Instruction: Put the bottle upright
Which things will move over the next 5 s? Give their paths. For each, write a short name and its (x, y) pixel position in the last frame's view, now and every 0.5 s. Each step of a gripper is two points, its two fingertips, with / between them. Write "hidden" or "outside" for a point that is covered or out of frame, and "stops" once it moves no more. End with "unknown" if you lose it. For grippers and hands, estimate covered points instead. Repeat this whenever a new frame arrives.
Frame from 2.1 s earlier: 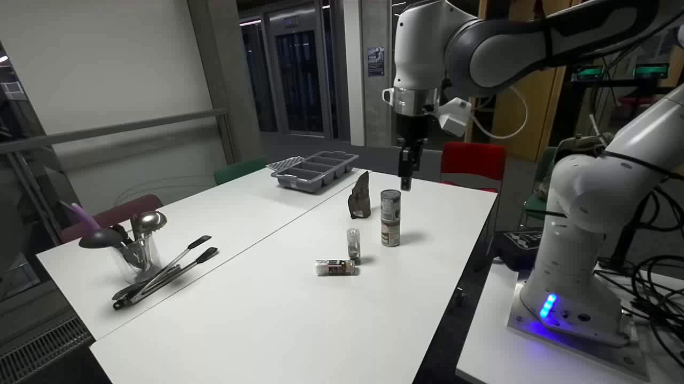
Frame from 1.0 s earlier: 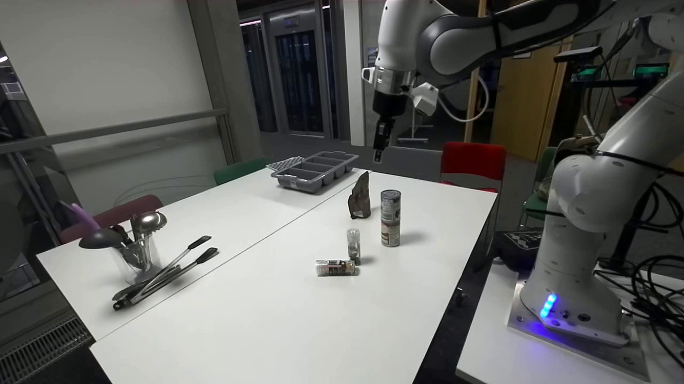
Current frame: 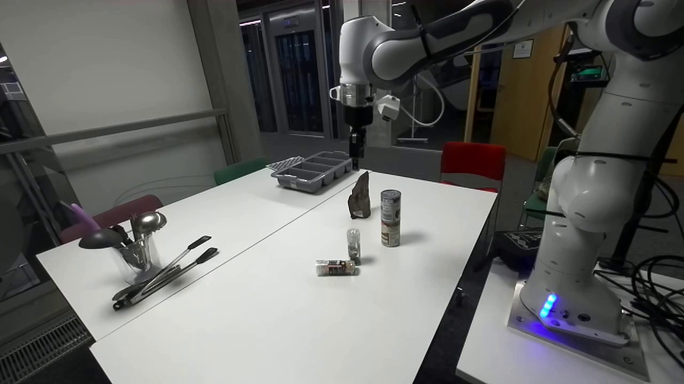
gripper: (360, 157)/(355, 170) (345, 180)/(345, 193) (329, 209)/(333, 220) (323, 219)/(324, 228) (322, 229)/(319, 238) (323, 234)/(320, 242) (325, 239)/(322, 247) (329, 253)/(326, 261) (322, 259)/(320, 267) (318, 262)/(316, 271) (318, 267)/(316, 275)

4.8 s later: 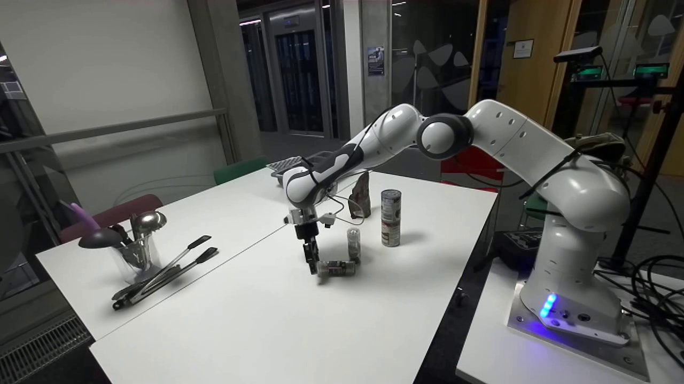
clear spice bottle with dark label: (336, 268) (335, 269) (335, 268) (336, 267) (336, 268) (335, 270) (329, 270) (314, 271) (315, 271) (325, 271) (333, 270)
gripper: (318, 265)/(316, 274) (317, 268)/(315, 275) (318, 269)/(315, 275) (318, 266)/(314, 274) (319, 267)/(315, 275) (318, 270)/(316, 275) (315, 269)/(312, 274) (298, 258)/(294, 265) (301, 255)/(297, 263) (313, 254)/(310, 263) (321, 254)/(317, 264)

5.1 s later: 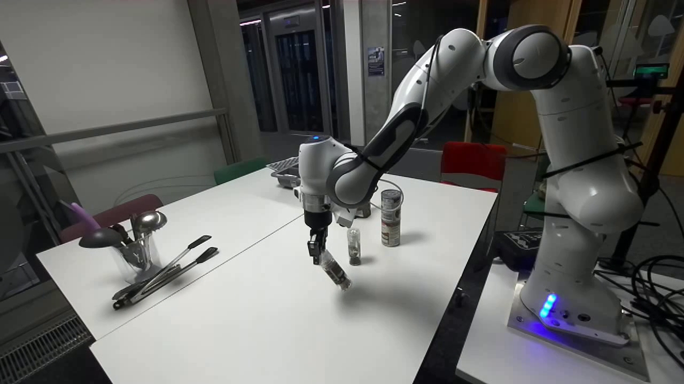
clear spice bottle with dark label: (335, 270) (333, 264) (324, 259) (322, 256) (320, 257) (319, 257) (317, 257) (320, 256) (324, 256) (327, 253) (331, 252)
gripper: (321, 253)/(317, 263) (319, 248)/(316, 259) (312, 242)/(311, 252) (305, 243)/(306, 252) (303, 244)/(304, 253) (301, 244)/(303, 254) (303, 241)/(305, 252) (309, 241)/(312, 251) (315, 239)/(319, 249) (317, 235)/(322, 248) (316, 229)/(324, 246)

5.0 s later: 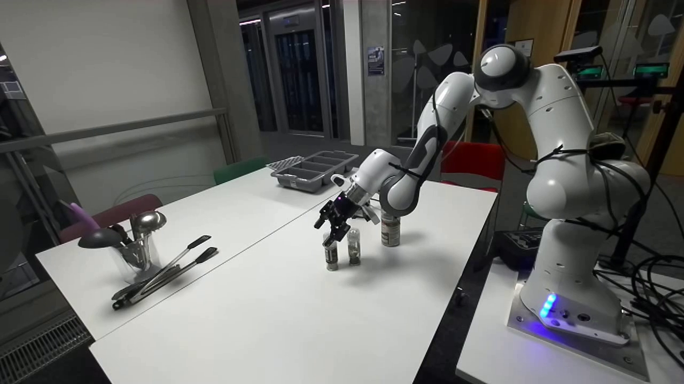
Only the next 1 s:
gripper: (316, 229)/(324, 246) (314, 221)/(315, 238) (332, 239)/(327, 258)

